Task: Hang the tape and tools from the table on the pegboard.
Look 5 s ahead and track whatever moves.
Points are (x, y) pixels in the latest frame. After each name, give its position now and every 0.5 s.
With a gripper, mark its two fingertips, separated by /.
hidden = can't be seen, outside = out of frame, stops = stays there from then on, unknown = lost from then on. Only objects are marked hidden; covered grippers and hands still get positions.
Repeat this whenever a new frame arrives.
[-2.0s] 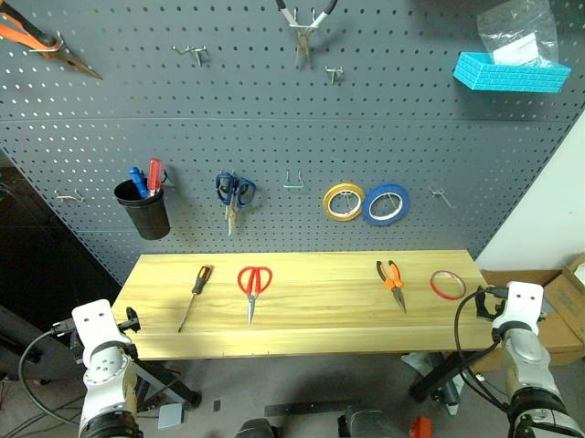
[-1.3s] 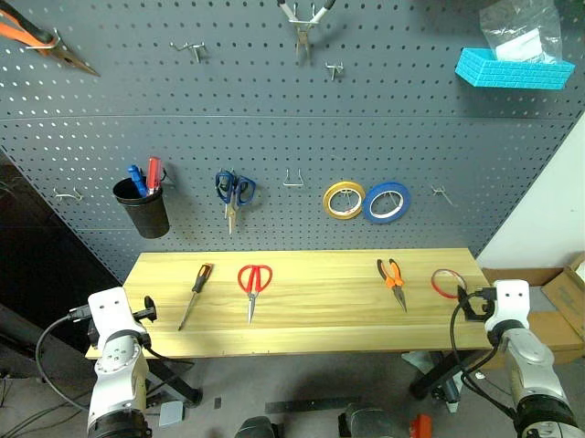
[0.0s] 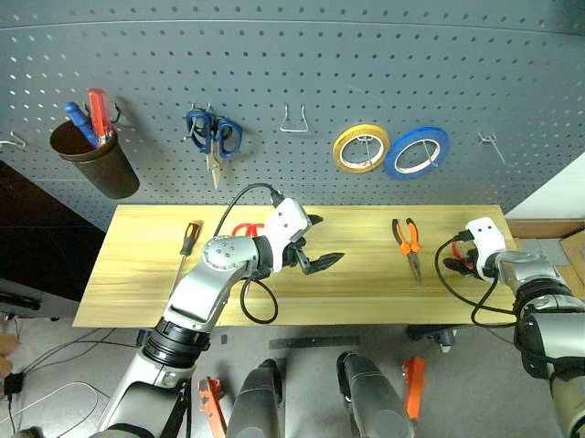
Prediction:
red tape roll: (470, 252) (468, 252) (503, 234) (509, 151) (510, 159) (486, 159) (479, 156) (480, 156) (476, 155) (480, 155) (484, 160)
orange and black pliers: (409, 246) (409, 247) (408, 245) (409, 245) (409, 245) (409, 245) (407, 244) (407, 243) (407, 241) (365, 185) (311, 89)
left gripper: (324, 219)/(345, 254) (329, 219)/(350, 255) (360, 202)/(381, 244) (371, 190)/(392, 235) (373, 185)/(396, 230) (353, 189)/(374, 231) (313, 206)/(326, 245) (313, 208)/(326, 246) (301, 200)/(318, 234) (260, 186)/(286, 215) (223, 176)/(255, 203)
right gripper: (443, 262)/(476, 250) (452, 261)/(466, 254) (481, 243)/(493, 239) (472, 163)/(484, 162) (477, 177)/(503, 175) (437, 204)/(481, 204) (393, 220)/(432, 221) (394, 231)/(423, 232) (399, 234)/(417, 234) (354, 184)/(374, 182) (300, 102)/(323, 100)

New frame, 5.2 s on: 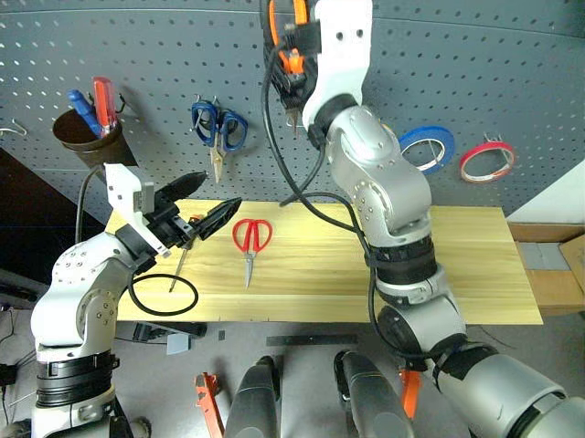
orange and black pliers: (290, 51) (293, 60) (303, 80) (307, 101) (304, 104) stops
red-handled scissors: (250, 248) (253, 248) (253, 247) (254, 247) (253, 248) (252, 248) (249, 247) (238, 245) (223, 201) (213, 157) (214, 146)
left gripper: (208, 172)/(242, 199) (220, 168)/(253, 194) (231, 162)/(263, 189) (239, 163)/(271, 190) (220, 220)/(258, 233) (226, 242)/(257, 248) (237, 249)/(252, 252) (229, 250)/(242, 253) (208, 210)/(226, 219) (196, 168)/(216, 178) (194, 161)/(231, 185)
right gripper: (279, 69)/(303, 67) (283, 81)/(304, 78) (293, 103)/(312, 99) (285, 141)/(324, 131) (277, 209)/(317, 191) (273, 244)/(307, 216) (273, 256)/(302, 220) (286, 245)/(312, 207) (286, 235)/(312, 188) (289, 229)/(315, 180) (287, 227)/(313, 177)

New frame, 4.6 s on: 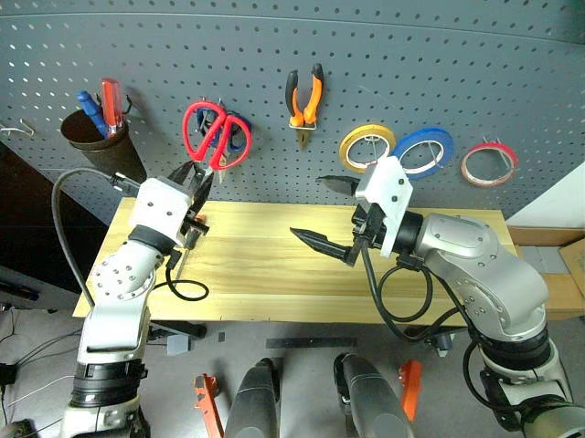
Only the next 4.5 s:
orange and black pliers: (303, 105) (302, 105) (303, 105) (297, 104) (292, 104) (295, 104) (301, 105) (304, 105) (306, 107) (310, 113)
red-handled scissors: (211, 149) (215, 145) (217, 144) (212, 144) (207, 144) (210, 144) (217, 143) (219, 142) (220, 143) (226, 147)
black and orange screwdriver: (189, 248) (188, 248) (189, 248) (184, 251) (178, 254) (137, 190) (71, 83) (50, 42) (85, 94) hidden
left gripper: (195, 161)/(214, 171) (194, 162)/(236, 189) (168, 214)/(209, 222) (164, 238)/(201, 239) (170, 243)/(190, 244) (130, 179)/(144, 179) (61, 67)/(81, 67) (37, 24)/(58, 24) (38, 30)/(92, 36) (56, 0)/(148, 26)
right gripper: (290, 228)/(315, 179) (286, 226)/(313, 177) (268, 239)/(296, 202) (256, 242)/(283, 209) (252, 238)/(278, 204) (251, 228)/(277, 190) (248, 213)/(276, 168) (242, 191)/(272, 141) (244, 168)/(277, 119) (272, 168)/(309, 126)

